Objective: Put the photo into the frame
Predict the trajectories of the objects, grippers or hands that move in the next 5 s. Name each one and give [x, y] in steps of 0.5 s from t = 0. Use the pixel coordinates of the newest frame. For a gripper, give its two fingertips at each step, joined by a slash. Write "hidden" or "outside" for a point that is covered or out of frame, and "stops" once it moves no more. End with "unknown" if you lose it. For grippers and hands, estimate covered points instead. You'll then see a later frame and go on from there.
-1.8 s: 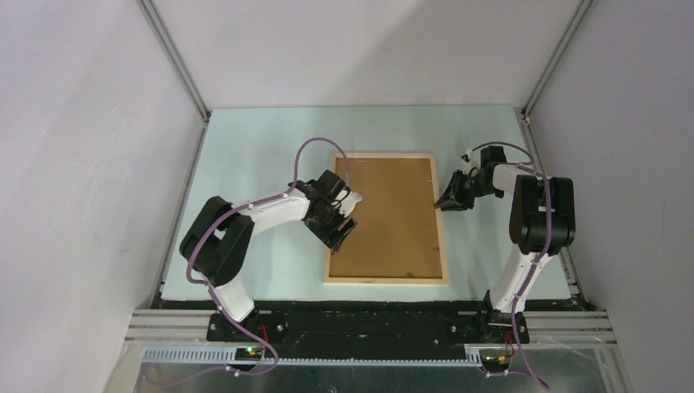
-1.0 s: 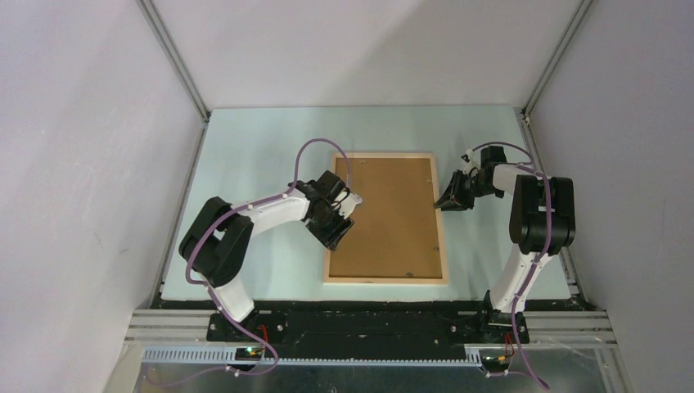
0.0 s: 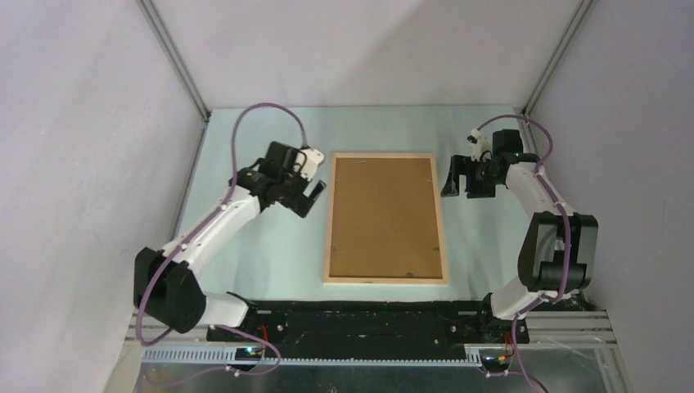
robot's left gripper: [284, 189]/[309, 207] [250, 181]/[280, 192] [254, 186]/[284, 198] [260, 187]/[289, 198] [267, 189]/[294, 200] [268, 190]/[295, 200] [269, 186]/[296, 196] [266, 193]/[293, 201] [281, 207]/[307, 215] [281, 202]/[307, 211] [282, 200]/[308, 209]
robot's right gripper: [443, 194]/[466, 196] [428, 204]/[451, 198] [432, 202]/[442, 199] [440, 200]/[440, 200] [425, 189]/[426, 189] [406, 172]/[406, 172] [392, 160]/[392, 160] [380, 172]/[380, 172] [379, 182]/[380, 180] [403, 138]/[413, 128] [397, 160]/[405, 151]

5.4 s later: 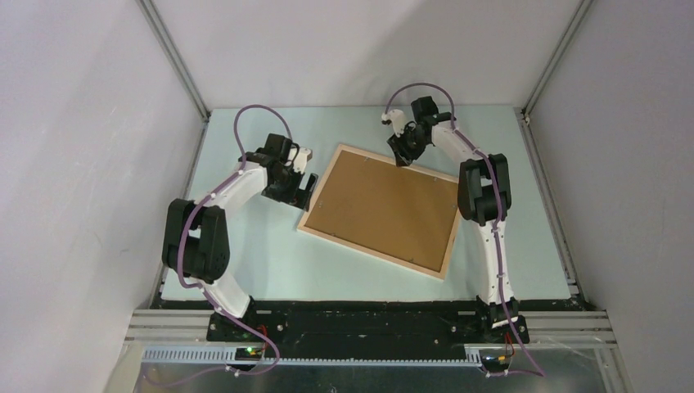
wooden picture frame with brown backing: [387, 205] [387, 207] [387, 207] [387, 207] [383, 213] [375, 229] [376, 221] stops
robot's left gripper: [282, 200]/[308, 209] [284, 196]/[310, 204] [285, 195]/[310, 203] [285, 195]/[310, 203] [285, 195]/[311, 203] [286, 212]/[310, 222] [285, 219]/[308, 234] [291, 225]/[314, 237] [296, 225]/[316, 234] stops
robot's right gripper: [398, 165]/[405, 158] [438, 176]/[456, 171] [465, 196]/[482, 200] [460, 199]/[474, 203] [458, 195]/[460, 195] [435, 191]/[438, 191] [440, 183]/[442, 183] stops

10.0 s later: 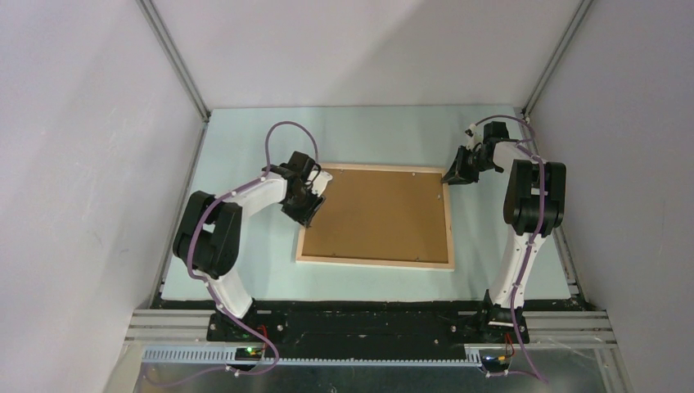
robot's left gripper: [298, 219]/[307, 226] [293, 216]/[311, 228] [283, 195]/[307, 203] [299, 193]/[316, 195] [306, 197]/[314, 198] stops
robot's right gripper: [445, 182]/[447, 183] [445, 182]/[447, 183] [444, 182]/[451, 186] [446, 194]/[456, 199] [450, 200]/[460, 205] [446, 199]/[456, 203] [441, 194]/[451, 197] stops

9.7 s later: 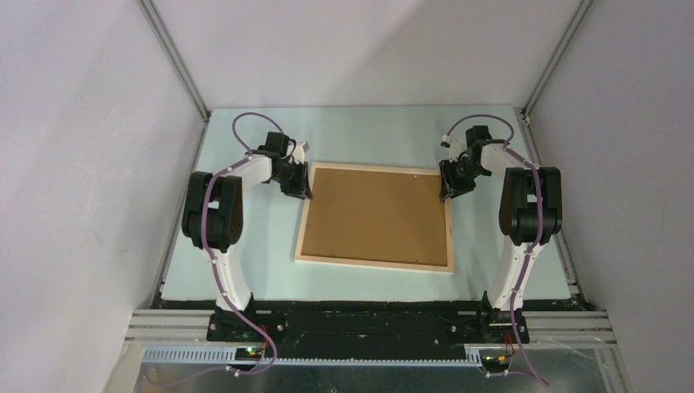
wooden picture frame with brown backing: [377, 215] [377, 215] [377, 215] [378, 215] [378, 215] [378, 215] [378, 214] [375, 208] [373, 199] stops
robot's left gripper: [309, 198]/[312, 198] [309, 198]/[312, 198] [309, 198]/[312, 198] [309, 198]/[313, 198] [310, 198]/[314, 198] [310, 198]/[314, 198] [309, 198]/[312, 197] [304, 196]/[308, 195] [303, 186]/[306, 185] [301, 185]/[306, 184] [283, 167]/[296, 168]
robot's right gripper: [442, 198]/[450, 197] [443, 199]/[450, 197] [442, 199]/[450, 197] [445, 198]/[454, 196] [452, 195]/[461, 196] [444, 197]/[453, 198] [446, 199]/[450, 199] [438, 183]/[441, 183] [437, 177]/[440, 177] [434, 173]/[445, 174] [429, 175]/[447, 171]

